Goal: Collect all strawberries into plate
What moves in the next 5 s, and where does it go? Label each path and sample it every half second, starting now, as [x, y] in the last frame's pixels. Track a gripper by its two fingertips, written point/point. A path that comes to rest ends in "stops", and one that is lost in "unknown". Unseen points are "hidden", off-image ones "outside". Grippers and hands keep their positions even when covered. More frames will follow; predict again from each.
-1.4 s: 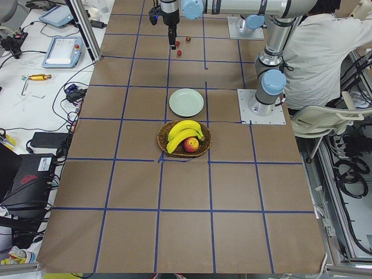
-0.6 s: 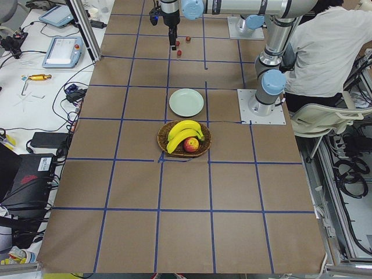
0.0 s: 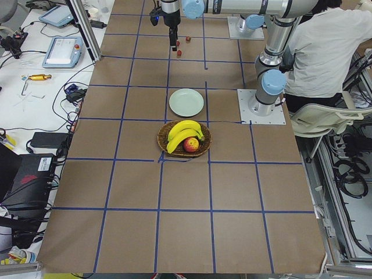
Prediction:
robot's left gripper: [175, 52]/[176, 41] [177, 53]/[178, 42] [178, 53]/[179, 43] [180, 55]/[181, 44] [180, 55]/[181, 45] stops
robot's right gripper: outside outside [176, 6]/outside [174, 24]/[173, 18] [178, 38]/[177, 32] [180, 43]/[178, 36] [180, 45]/[178, 39] [180, 47]/[179, 41] [180, 47]/[179, 44] [176, 43]/[176, 41] [170, 41]/[170, 38]

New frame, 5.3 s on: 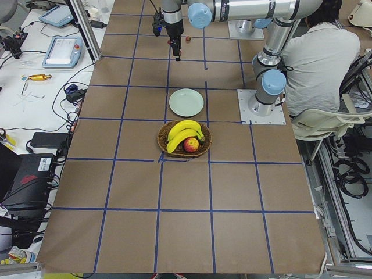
red strawberry: [170, 42] [173, 52] [176, 60] [177, 65] [178, 69] [181, 70] stops
robot's right gripper: [173, 46]/[172, 43] [177, 58]/[177, 56] [179, 64]/[178, 62] [180, 66]/[180, 63] [184, 67]/[183, 62] [183, 55]/[181, 48] [182, 52]/[180, 44] [181, 53]/[179, 44] [182, 56]/[180, 48] [183, 57]/[181, 52] [181, 55]/[180, 52]

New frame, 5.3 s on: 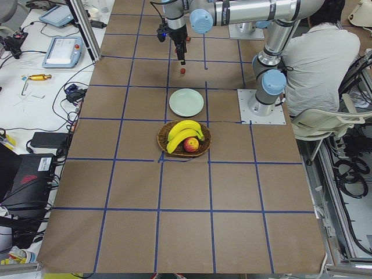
red strawberry: [177, 51] hidden hidden hidden [183, 65] stops
robot's right gripper: [180, 54]/[179, 51] [185, 61]/[185, 58] [186, 65]/[186, 62] [185, 63]/[183, 56] [183, 46]/[181, 38] [182, 33]/[182, 25] [185, 34]/[187, 27] [190, 40]/[192, 33] [190, 41]/[191, 35] stops

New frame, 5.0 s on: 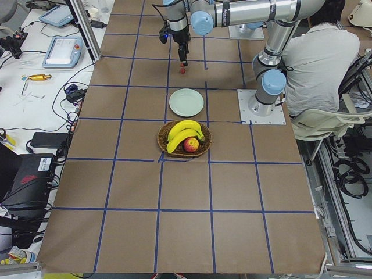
red strawberry: [188, 39] hidden hidden [176, 44] [173, 49] [173, 54] [174, 59] [174, 63] stops
robot's right gripper: [189, 42]/[190, 36] [189, 40]/[189, 38] [182, 35]/[182, 32] [177, 43]/[177, 41] [173, 55]/[173, 52] [173, 62]/[173, 59] [175, 64]/[175, 62] [176, 65]/[176, 60] [175, 58]/[175, 51] [175, 32]/[175, 25] [175, 8]/[175, 0]

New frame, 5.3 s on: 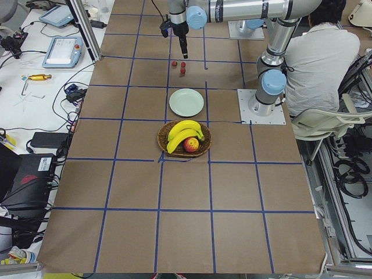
red strawberry: [183, 71] [183, 71] [183, 71] [183, 71] [183, 71] [183, 71] [183, 71] [181, 71] [179, 71] [178, 73] [178, 80]
robot's left gripper: [184, 59]/[181, 49] [183, 59]/[176, 50] [183, 62]/[175, 54] [182, 67]/[174, 60] [184, 72]/[177, 67] [187, 74]/[180, 69] [188, 75]/[182, 70] [187, 75]/[184, 72] [185, 74]/[182, 71] [181, 76]/[180, 74] [182, 88]/[182, 85]
robot's right gripper: outside outside outside outside [185, 3]/outside [185, 4]/outside stops

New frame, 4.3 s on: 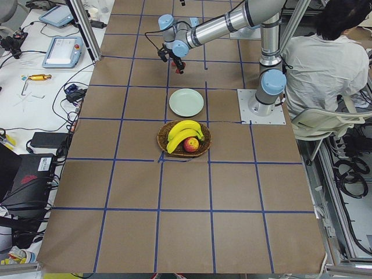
red strawberry: [178, 71] [178, 78] [179, 91] [183, 111] stops
robot's left gripper: [182, 74]/[180, 72] [182, 83]/[181, 80] [184, 97]/[184, 93] [186, 102]/[187, 92] [182, 101]/[183, 90] [175, 89]/[179, 79] [170, 77]/[173, 67] [169, 68]/[172, 57] [171, 68]/[172, 57] [174, 68]/[175, 58] [175, 67]/[176, 62]

